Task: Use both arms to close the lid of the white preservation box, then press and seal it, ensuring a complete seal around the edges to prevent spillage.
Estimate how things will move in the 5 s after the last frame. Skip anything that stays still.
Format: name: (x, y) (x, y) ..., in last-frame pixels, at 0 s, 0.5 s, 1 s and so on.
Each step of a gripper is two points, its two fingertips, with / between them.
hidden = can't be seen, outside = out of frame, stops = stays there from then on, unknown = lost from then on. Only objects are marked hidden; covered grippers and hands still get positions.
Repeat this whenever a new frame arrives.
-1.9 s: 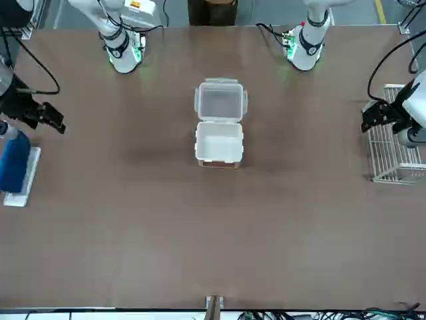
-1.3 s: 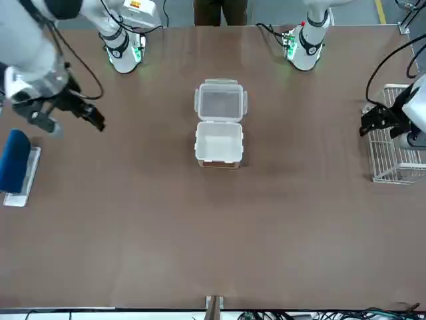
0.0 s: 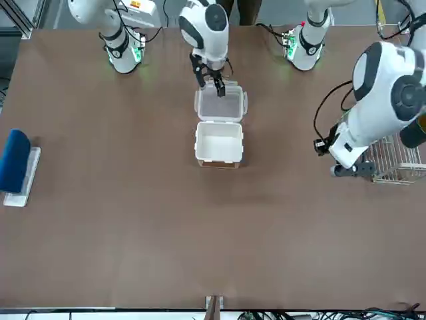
translucent white box lid: (221, 102) (221, 102) (221, 103) (221, 103) (221, 102) (222, 101) (222, 100) (221, 102) (220, 109) (220, 129) (220, 141)
left gripper: (220, 97)/(224, 96) (223, 89)/(226, 89) (223, 87)/(226, 86) (222, 89)/(225, 88) (222, 88)/(226, 88) (223, 86)/(227, 86) (222, 86)/(226, 86) (220, 95)/(224, 94) (214, 111)/(218, 110) (204, 136)/(208, 135) (204, 145)/(208, 144)
right gripper: (319, 154)/(315, 146) (303, 151)/(300, 144) (300, 152)/(297, 144) (305, 153)/(304, 147) (297, 146)/(296, 141) (294, 146)/(294, 142) (294, 147)/(293, 143) (296, 148)/(296, 143) (302, 151)/(301, 146) (305, 153)/(304, 148) (305, 153)/(304, 148)

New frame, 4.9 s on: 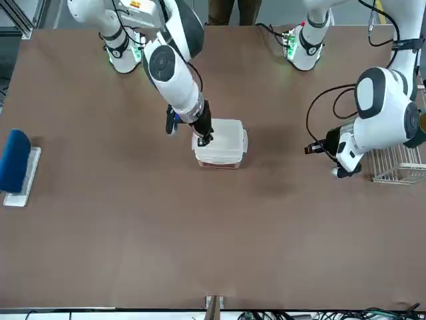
left gripper: (200, 146)/(204, 145) (220, 141)/(224, 141) (222, 146)/(226, 145) (224, 150)/(228, 149) stops
right gripper: (306, 153)/(305, 148) (301, 151)/(300, 147) (280, 148)/(279, 144) (259, 145)/(258, 141) (251, 144)/(250, 140) (251, 145)/(249, 141) (249, 145)/(248, 141) (247, 145)/(246, 141) (246, 146)/(245, 142) stops

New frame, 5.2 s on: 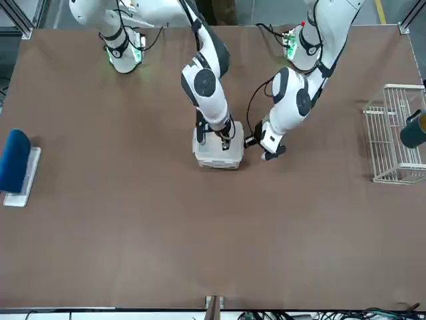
left gripper: (224, 150)/(228, 149) (224, 150)/(228, 149) (224, 150)/(228, 149) (220, 148)/(224, 147) (205, 147)/(208, 146) (184, 151)/(185, 149) (181, 148)/(182, 146) (192, 141)/(192, 138) (195, 139)/(195, 137) stops
right gripper: (244, 148)/(243, 144) (243, 147)/(242, 143) (244, 147)/(242, 143) (257, 145)/(255, 141) (255, 144)/(253, 140) (237, 134)/(234, 131) (220, 134)/(216, 131) (202, 139)/(199, 136) (198, 142)/(196, 139) stops

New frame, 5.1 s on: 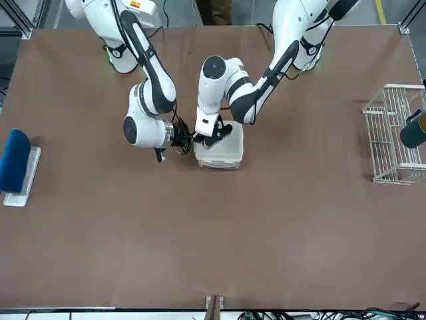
right gripper: (197, 141)/(194, 139) (197, 141)/(194, 139) (197, 142)/(194, 139) (197, 142)/(194, 140) (197, 143)/(194, 141) (197, 143)/(194, 141) (197, 143)/(194, 141) (197, 144)/(194, 141) (198, 145)/(195, 142) (198, 145)/(196, 143) (202, 152)/(199, 149)

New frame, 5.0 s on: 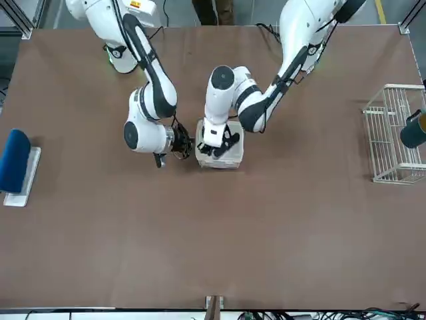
left gripper: (194, 142)/(194, 139) (187, 157)/(188, 154) (196, 164)/(197, 162) (209, 170)/(209, 167) (222, 175)/(222, 172) (222, 173)/(222, 169) (223, 170)/(222, 167) (224, 170)/(223, 166) (225, 169)/(224, 165) (219, 170)/(219, 166) (187, 181)/(187, 175)
right gripper: (202, 152)/(199, 149) (218, 150)/(215, 147) (223, 147)/(220, 144) (226, 144)/(223, 141) (229, 141)/(226, 137) (229, 141)/(226, 137) (229, 141)/(226, 137) (230, 141)/(226, 138) (230, 142)/(227, 139) (235, 142)/(232, 138) (259, 138)/(256, 133)

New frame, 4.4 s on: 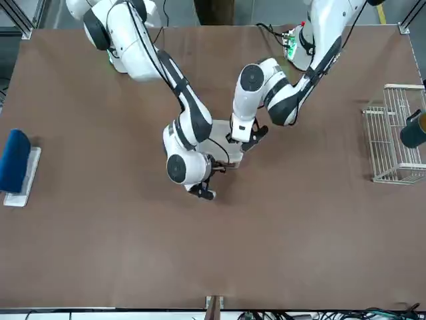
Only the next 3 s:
left gripper: (226, 168)/(225, 165) (193, 179)/(194, 173) (161, 190)/(163, 182) (118, 193)/(121, 185) (65, 171)/(68, 165) (43, 137)/(46, 131) (44, 141)/(47, 135)
right gripper: (230, 143)/(227, 139) (254, 139)/(251, 134) (278, 134)/(275, 130) (308, 137)/(304, 130) (335, 143)/(334, 136) (355, 128)/(353, 120) (353, 115)/(351, 106)

